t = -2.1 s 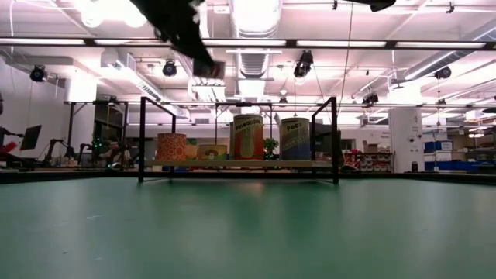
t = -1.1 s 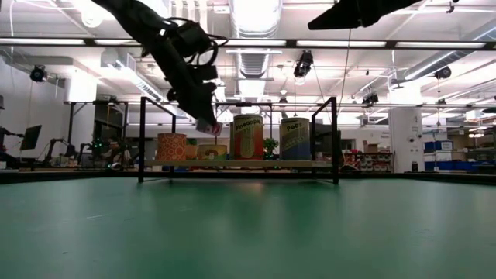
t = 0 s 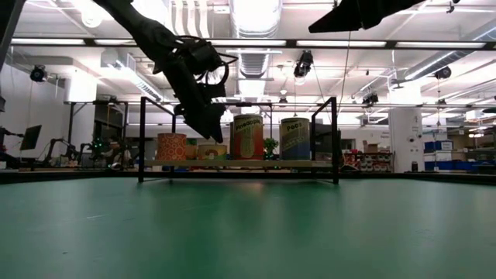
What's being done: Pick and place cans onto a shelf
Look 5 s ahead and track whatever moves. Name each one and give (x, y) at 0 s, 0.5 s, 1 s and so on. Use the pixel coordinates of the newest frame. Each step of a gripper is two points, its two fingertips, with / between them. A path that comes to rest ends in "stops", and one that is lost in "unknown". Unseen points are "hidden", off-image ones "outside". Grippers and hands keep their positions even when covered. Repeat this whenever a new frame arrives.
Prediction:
robot's left gripper: (210, 137)/(220, 141) (213, 127)/(217, 131) (213, 141)/(213, 142) (213, 151)/(213, 151) (217, 150)/(217, 150) (218, 132)/(218, 132) (217, 132)/(217, 132) (211, 146)/(211, 146) (211, 147)/(211, 147) (212, 137)/(212, 137) (225, 110)/(225, 110)

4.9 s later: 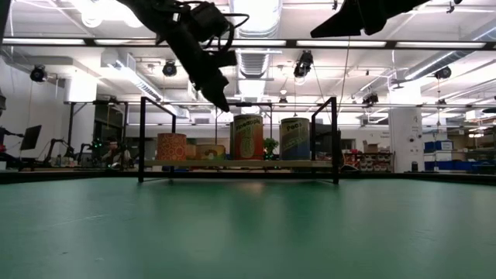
robot's left gripper: (227, 110)/(227, 110) (224, 125)/(224, 125) (233, 125)/(233, 125) (233, 128)/(233, 128) (229, 128)/(229, 128) (241, 93)/(241, 93) (222, 25)/(222, 25) (202, 17)/(202, 17) stops
robot's right gripper: (310, 34)/(311, 33) (311, 35)/(312, 34) (311, 35)/(312, 34) (312, 37)/(312, 35) (312, 37)/(312, 36) (313, 42)/(314, 41) (296, 39)/(297, 39) (259, 65)/(259, 65) (247, 104)/(247, 104) (245, 122)/(245, 122) (250, 124)/(250, 124)

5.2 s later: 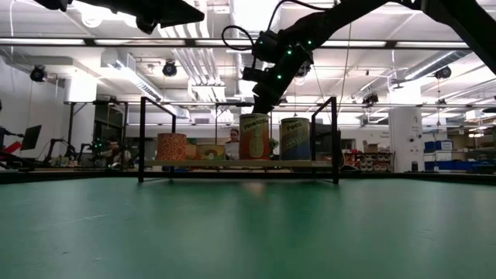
robot's right gripper: (249, 123)/(249, 123) (257, 98)/(257, 98) (281, 104)/(281, 104) (293, 121)/(294, 121) (300, 121)/(300, 121) (299, 119)/(299, 119) (297, 115)/(297, 115) (282, 105)/(282, 105) (284, 123)/(284, 123) stops

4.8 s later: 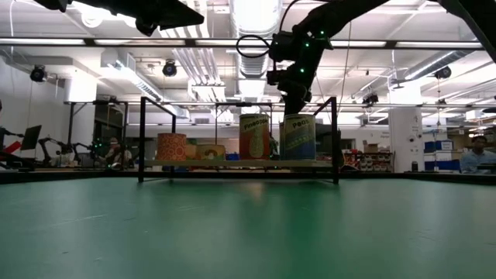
robot's left gripper: (201, 19)/(201, 19) (201, 19)/(201, 19) (201, 19)/(201, 19) (201, 21)/(201, 21) (199, 32)/(199, 32) outside (113, 9)/(113, 9) (111, 36)/(111, 36) (110, 51)/(110, 51) (113, 60)/(113, 60) (114, 60)/(114, 60)
robot's right gripper: (285, 124)/(285, 124) (285, 123)/(285, 123) (285, 122)/(285, 122) (273, 102)/(273, 102) (264, 65)/(264, 65) (322, 43)/(322, 43) (361, 40)/(361, 40) (384, 52)/(384, 52) (398, 53)/(398, 53) (399, 65)/(399, 65) (388, 90)/(388, 90)

